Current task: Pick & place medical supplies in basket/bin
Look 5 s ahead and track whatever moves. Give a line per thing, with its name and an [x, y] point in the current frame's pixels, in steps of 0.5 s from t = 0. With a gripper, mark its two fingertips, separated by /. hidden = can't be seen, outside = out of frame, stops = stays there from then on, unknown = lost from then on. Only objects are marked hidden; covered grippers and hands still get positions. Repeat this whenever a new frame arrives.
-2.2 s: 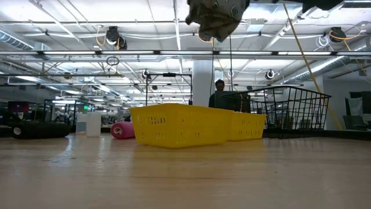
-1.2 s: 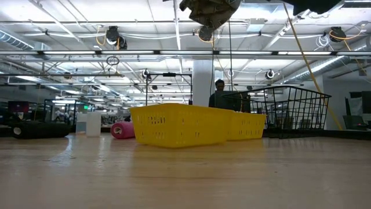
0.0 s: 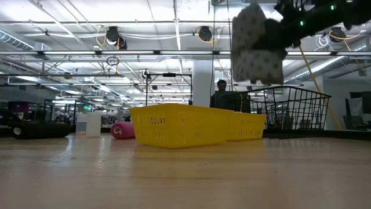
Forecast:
grey patterned folded cloth: [257, 46] [261, 62] [266, 78] [267, 95] [264, 100] [261, 100] [260, 101] [259, 103] [259, 104] [265, 107] [274, 110]
black wire basket: [277, 112] [277, 112] [277, 112] [277, 112] [277, 112] [275, 112] [275, 112] [276, 112] [277, 112] [281, 113] [286, 112]
yellow plastic basket: [229, 125] [229, 125] [229, 125] [229, 125] [229, 125] [227, 125] [225, 125] [223, 125] [222, 125] stops
robot's right gripper: [256, 50]/[258, 51] [267, 79]/[268, 80] [265, 81]/[270, 84] [263, 79]/[271, 83] [258, 70]/[266, 74] [251, 61]/[256, 65] [246, 95]/[249, 94] [245, 95]/[250, 93] [251, 88]/[255, 86] [246, 56]/[250, 58] [238, 82]/[238, 82]

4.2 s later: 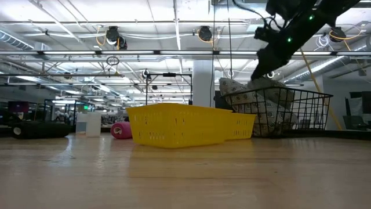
grey patterned folded cloth: [259, 105] [268, 108] [278, 112] [287, 115] [297, 115] [298, 115] [291, 115] [282, 115] [274, 115] [268, 115] [267, 115]
black wire basket: [277, 113] [283, 112] [289, 112] [294, 112] [298, 112] [299, 112] [292, 112] [284, 112] [275, 113] [269, 113] [269, 113]
robot's right gripper: [252, 81]/[257, 79] [242, 53]/[246, 54] [245, 98]/[245, 97] [264, 119]/[264, 119] [260, 102]/[261, 102] [285, 62]/[285, 62] [343, 100]/[343, 100] [332, 103]/[332, 103] [314, 98]/[314, 98] [300, 83]/[300, 83] [260, 26]/[260, 26]

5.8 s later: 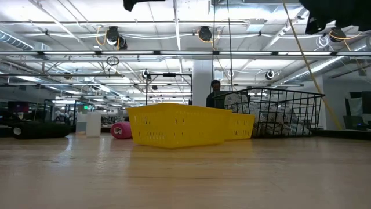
robot's left gripper: outside outside outside outside [143, 33]/[148, 29] [131, 93]/[144, 90] [134, 118]/[149, 116] [131, 117]/[145, 117] [135, 118]/[143, 117] [137, 116]/[145, 116] [167, 71]/[173, 67]
robot's right gripper: [301, 4]/[301, 4] [329, 18]/[329, 18] [349, 32]/[349, 32] [355, 49]/[355, 49] stops

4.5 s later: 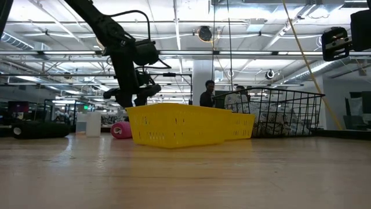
white plastic bottle: hidden hidden hidden [214, 51] [214, 90] [216, 102] [205, 106] [201, 109] hidden hidden hidden
robot's left gripper: [137, 116]/[145, 116] [167, 71]/[173, 67] [192, 22]/[198, 15] [212, 45]/[218, 39] [212, 83]/[219, 80] [213, 91]/[220, 88] [200, 98]/[207, 97] [199, 100]/[207, 98] [198, 112]/[206, 111] [197, 113]/[208, 111] [198, 100]/[210, 97]

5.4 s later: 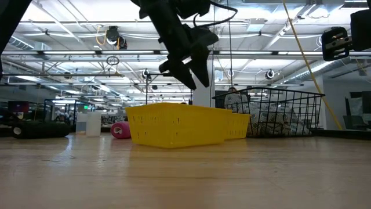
robot's left gripper: [197, 88]/[208, 84] [171, 59]/[180, 55] [127, 62]/[138, 59] [70, 91]/[87, 89] [62, 99]/[80, 99] [74, 111]/[90, 111] [73, 120]/[89, 121] [75, 121]/[91, 123] [83, 121]/[98, 122] stops

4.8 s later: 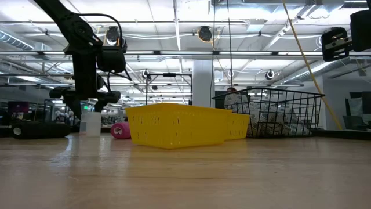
translucent bottle with label: [86, 124] [88, 124] [97, 118] [133, 94] [178, 60] [210, 55] [222, 88] [220, 105] hidden hidden hidden
robot's left gripper: [82, 121]/[98, 121] [84, 121]/[96, 121] [89, 120]/[99, 120] [127, 95]/[135, 93] [171, 54]/[177, 45] [215, 43]/[222, 35] [219, 85]/[228, 82] [215, 99]/[224, 97] [211, 109]/[221, 108] [208, 112]/[217, 111] [210, 113]/[218, 111]

